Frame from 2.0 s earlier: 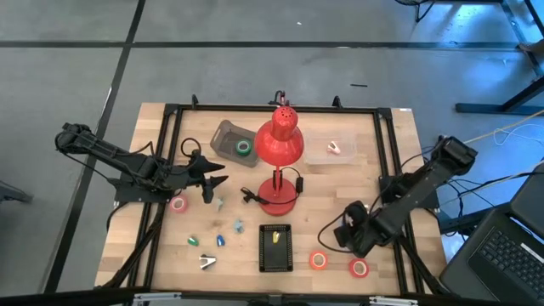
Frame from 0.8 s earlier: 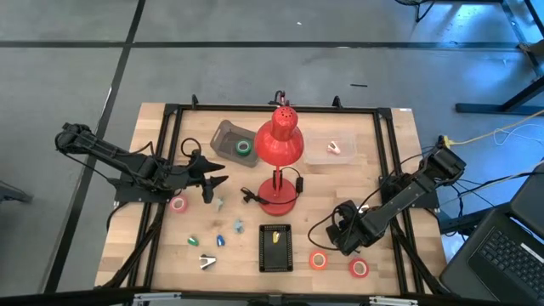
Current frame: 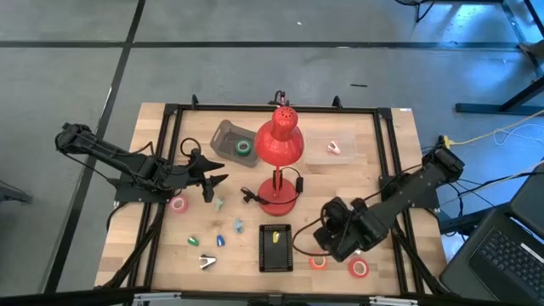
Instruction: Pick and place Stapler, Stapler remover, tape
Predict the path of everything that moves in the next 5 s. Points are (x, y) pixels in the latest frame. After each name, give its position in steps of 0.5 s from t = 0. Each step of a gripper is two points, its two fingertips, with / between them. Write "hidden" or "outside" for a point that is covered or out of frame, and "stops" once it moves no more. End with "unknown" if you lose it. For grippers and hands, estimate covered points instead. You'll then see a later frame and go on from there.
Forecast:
blue mini stapler: hidden (295, 214) (281, 232) hidden hidden hidden (275, 257) stops
robot's left gripper: (225, 166)/(229, 175) (225, 166)/(229, 175) (225, 166)/(229, 175) (225, 166)/(229, 175) (225, 166)/(229, 175) (225, 166)/(229, 175) (225, 166)/(229, 175) (228, 171)/(231, 181) (205, 169)/(209, 177) (189, 181)/(194, 188) (181, 184)/(181, 191)
robot's right gripper: (327, 220)/(329, 218) (293, 217)/(294, 215) (281, 242)/(282, 239) (280, 247)/(281, 245) (280, 249)/(281, 245) (275, 254)/(280, 242) (299, 226)/(307, 213) (333, 203)/(345, 193) (341, 192)/(353, 184) (348, 198)/(360, 191) (345, 200)/(358, 193)

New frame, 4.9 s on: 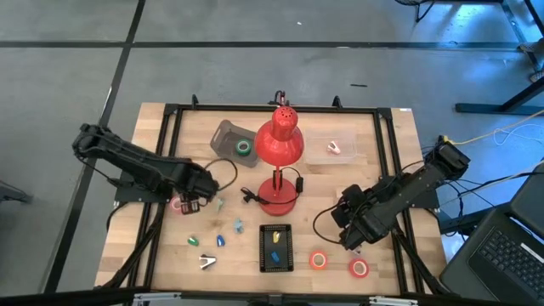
pink tape roll: (178, 204) (178, 204) (178, 204) hidden hidden hidden hidden (232, 140) hidden hidden hidden
robot's left gripper: (189, 186)/(190, 193) (173, 191)/(173, 197) (178, 196)/(182, 200) (180, 206)/(185, 209) (183, 212)/(188, 215) (196, 213)/(197, 214) (228, 169)/(229, 170) (231, 137)/(232, 139) (230, 143)/(231, 144) (230, 140)/(235, 147) (225, 133)/(232, 141)
robot's right gripper: (346, 200)/(358, 192) (343, 202)/(355, 195) (341, 204)/(353, 196) (340, 205)/(351, 197) (339, 205)/(351, 197) (339, 204)/(350, 196) stops

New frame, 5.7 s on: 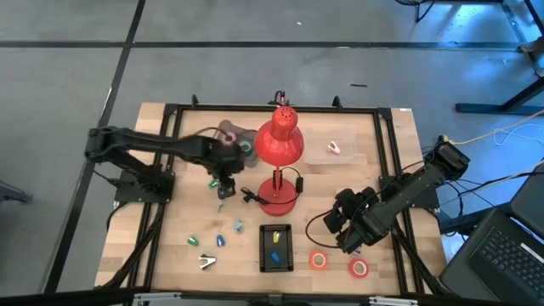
robot's left gripper: (232, 176)/(234, 186) (245, 158)/(248, 166) (237, 178)/(239, 186) (229, 203)/(230, 214) stops
robot's right gripper: (334, 205)/(345, 197) (334, 205)/(345, 198) (345, 211)/(356, 202) (371, 226)/(382, 217) (369, 215)/(378, 204) (364, 206)/(369, 198) (364, 206)/(368, 198) (366, 212)/(372, 205) (365, 217)/(371, 210) (362, 219)/(367, 212) (361, 220)/(365, 213)

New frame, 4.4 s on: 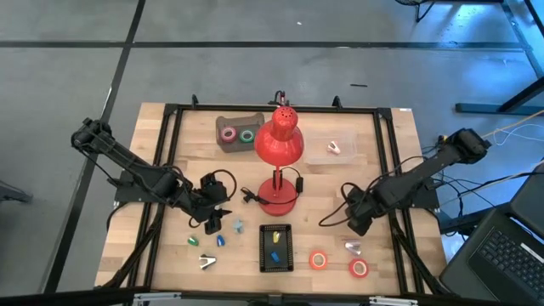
teal staple remover: hidden hidden hidden hidden hidden (326, 162) (323, 148) (319, 137) (317, 141) stops
robot's right gripper: (362, 219)/(367, 212) (361, 220)/(366, 213) (363, 217)/(364, 216) (357, 222)/(357, 222) (352, 209)/(352, 209) (344, 178)/(344, 178) (321, 142)/(321, 142) (317, 142)/(317, 142) (316, 143)/(317, 142) (329, 148)/(330, 146) (336, 173)/(336, 171)

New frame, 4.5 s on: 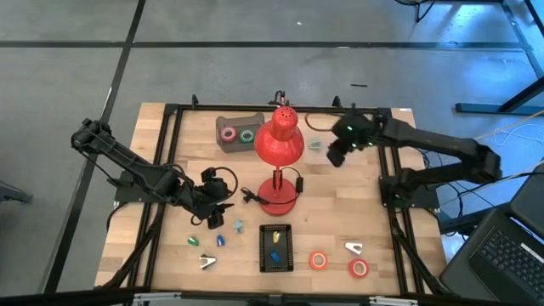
robot's left gripper: (232, 193)/(234, 204) (232, 193)/(234, 204) (232, 193)/(234, 204) (232, 192)/(234, 203) (230, 196)/(233, 206) (198, 186)/(207, 192) (207, 177)/(212, 186) (210, 174)/(215, 181) (199, 181)/(204, 188) (203, 183)/(209, 189) (208, 187)/(215, 192)
robot's right gripper: (329, 148)/(330, 146) (336, 173)/(336, 171) (333, 205)/(333, 202) (321, 232)/(321, 229) (320, 234)/(321, 231) (320, 233)/(321, 230) stops

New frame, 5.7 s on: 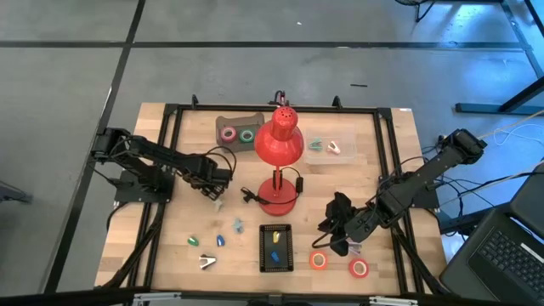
blue mini stapler: (275, 257) (275, 257) (275, 257) (275, 257) (275, 257) (275, 257) (275, 257) (275, 257) (272, 254) (269, 251) (267, 249)
green mini stapler: hidden hidden hidden hidden (255, 208) (259, 218) (264, 231) (268, 243) (268, 243) (266, 240) (264, 238)
black mesh basket: (275, 248) (275, 248) (275, 248) (275, 248) (275, 248) (275, 248) (275, 247) (275, 247) (273, 244) (271, 241) (269, 239)
robot's left gripper: (195, 181)/(204, 188) (206, 178)/(217, 184) (206, 177)/(213, 181) (214, 179)/(216, 180) (254, 201)/(254, 204) (265, 239)/(263, 242) (271, 244)/(268, 250) (268, 234)/(265, 244) (235, 196)/(238, 205) (208, 187)/(213, 193) (210, 200)/(214, 205)

